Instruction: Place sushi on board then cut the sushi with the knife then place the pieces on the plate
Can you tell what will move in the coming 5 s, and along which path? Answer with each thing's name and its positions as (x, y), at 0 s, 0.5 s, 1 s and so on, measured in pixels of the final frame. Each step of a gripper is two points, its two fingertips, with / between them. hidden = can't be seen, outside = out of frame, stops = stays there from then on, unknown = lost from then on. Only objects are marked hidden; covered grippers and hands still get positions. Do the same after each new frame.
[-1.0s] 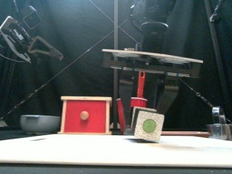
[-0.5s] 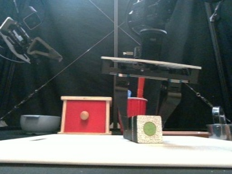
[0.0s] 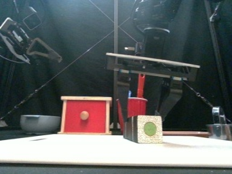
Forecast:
robot's left gripper: (55, 59)/(55, 59) (54, 60)/(54, 60) (55, 63)/(54, 63) (55, 63)/(55, 62) (56, 62)/(56, 62) (56, 63)/(56, 63) stops
robot's right gripper: (121, 105)/(151, 111) (129, 95)/(154, 105) (140, 88)/(158, 101) (151, 90)/(163, 102) (155, 91)/(165, 101) (153, 87)/(161, 94) (154, 77)/(160, 82) (151, 73)/(155, 77) (150, 67)/(151, 72) (145, 60)/(143, 68) (140, 55)/(136, 64)

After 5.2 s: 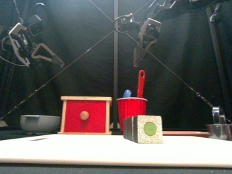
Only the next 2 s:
robot's right gripper: (138, 55)/(133, 64) (135, 66)/(130, 73) (134, 75)/(127, 79) (138, 80)/(130, 83) (140, 83)/(133, 86)

